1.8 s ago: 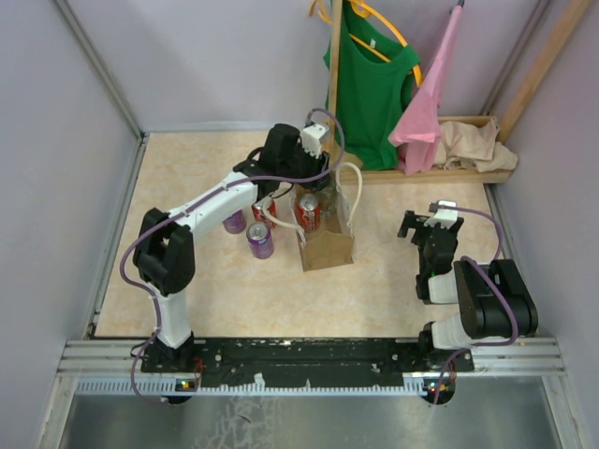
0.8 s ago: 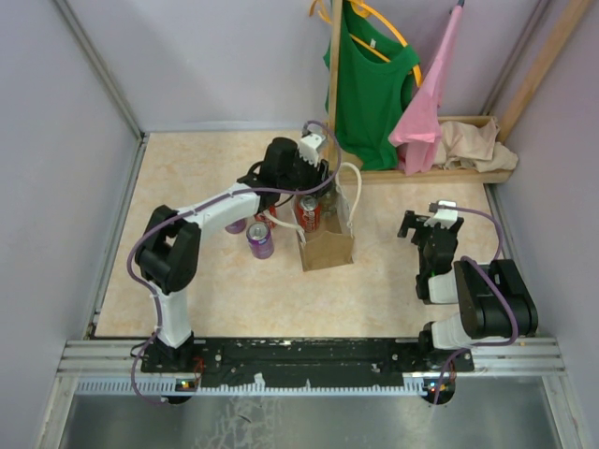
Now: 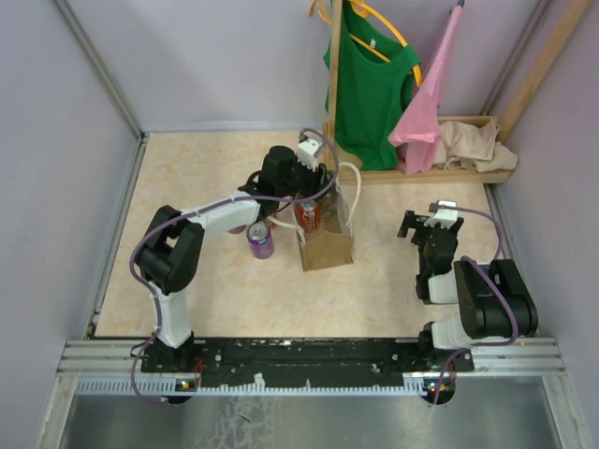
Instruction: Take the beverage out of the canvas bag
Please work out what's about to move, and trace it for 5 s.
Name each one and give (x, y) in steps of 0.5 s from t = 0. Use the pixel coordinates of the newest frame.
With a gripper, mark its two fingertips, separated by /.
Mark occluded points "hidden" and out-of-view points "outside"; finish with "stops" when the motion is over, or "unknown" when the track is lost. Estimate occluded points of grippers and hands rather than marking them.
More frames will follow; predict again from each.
clear glass bottle: (327, 200) (327, 200) (325, 200) (324, 200) (327, 200) (328, 201) (328, 201) (328, 201) (328, 200) (329, 196) (333, 175)
robot's left gripper: (322, 178)/(334, 186) (324, 174)/(340, 186) (327, 177)/(338, 184) (328, 177)/(338, 185) (327, 178)/(338, 187) (323, 180)/(334, 190) (324, 177)/(335, 187) (329, 177)/(337, 184) (332, 177)/(338, 183) (332, 176)/(338, 181) (336, 154)/(343, 160)

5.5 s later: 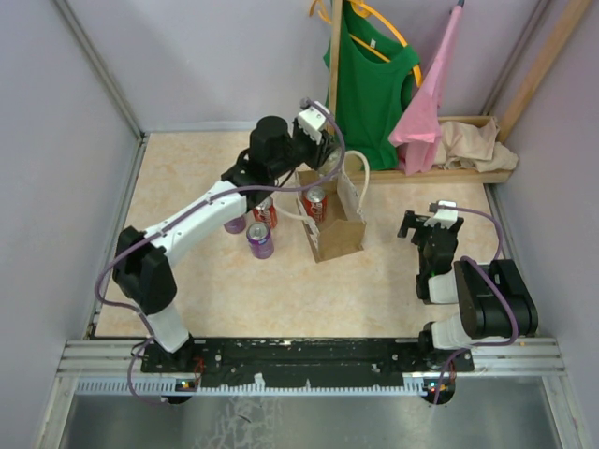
clear glass bottle: (327, 157) (277, 159) (225, 206) (221, 240) stops
robot's left gripper: (331, 135)/(338, 142) (263, 121)/(274, 127) (219, 186)/(230, 188) (214, 215)/(224, 216) (212, 215)/(222, 215) (216, 219)/(226, 218) (206, 216)/(237, 215) (211, 175)/(245, 178) (298, 131)/(322, 147) (318, 160)/(339, 177) (311, 179)/(331, 196)

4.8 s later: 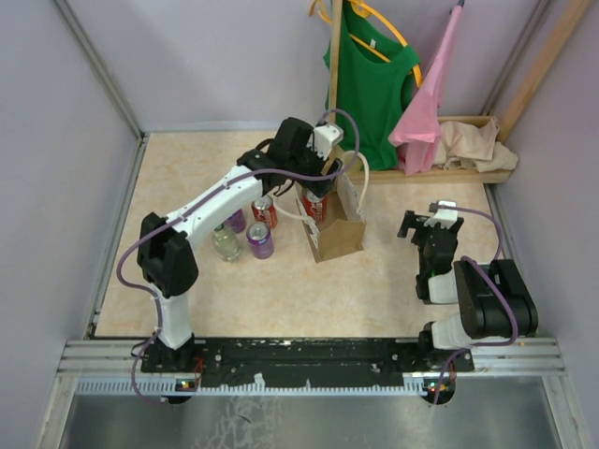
red cola can: (314, 204) (314, 204) (314, 205) (315, 205) (318, 199) (324, 181) (323, 169) hidden (234, 249) (244, 270) (246, 273)
robot's left gripper: (313, 170)/(333, 188) (308, 186)/(328, 204) (308, 193)/(327, 210) (311, 192)/(326, 206) (311, 191)/(327, 205) (319, 158)/(334, 174) (305, 144)/(322, 163) (235, 166)/(260, 183) (217, 235)/(241, 245) (229, 257)/(251, 263) (232, 260)/(255, 266)

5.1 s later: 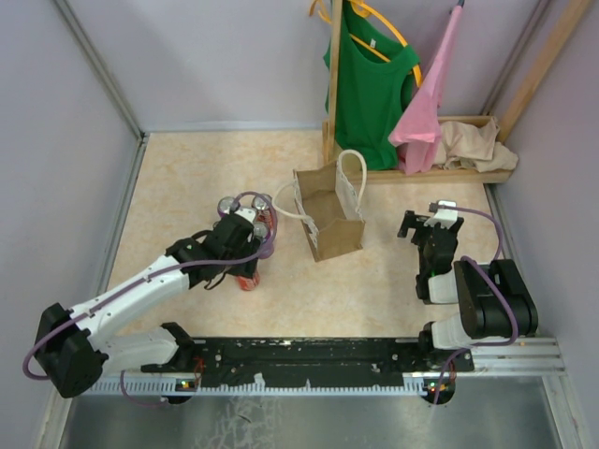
robot's left gripper: (232, 261)/(255, 266) (232, 262)/(256, 267) (230, 259)/(261, 266) (222, 211)/(257, 218) (153, 165)/(188, 159) (138, 182)/(170, 173) (124, 174)/(158, 164) (122, 175)/(156, 163) (120, 178)/(154, 166) (122, 180)/(155, 167) (124, 183)/(157, 171)

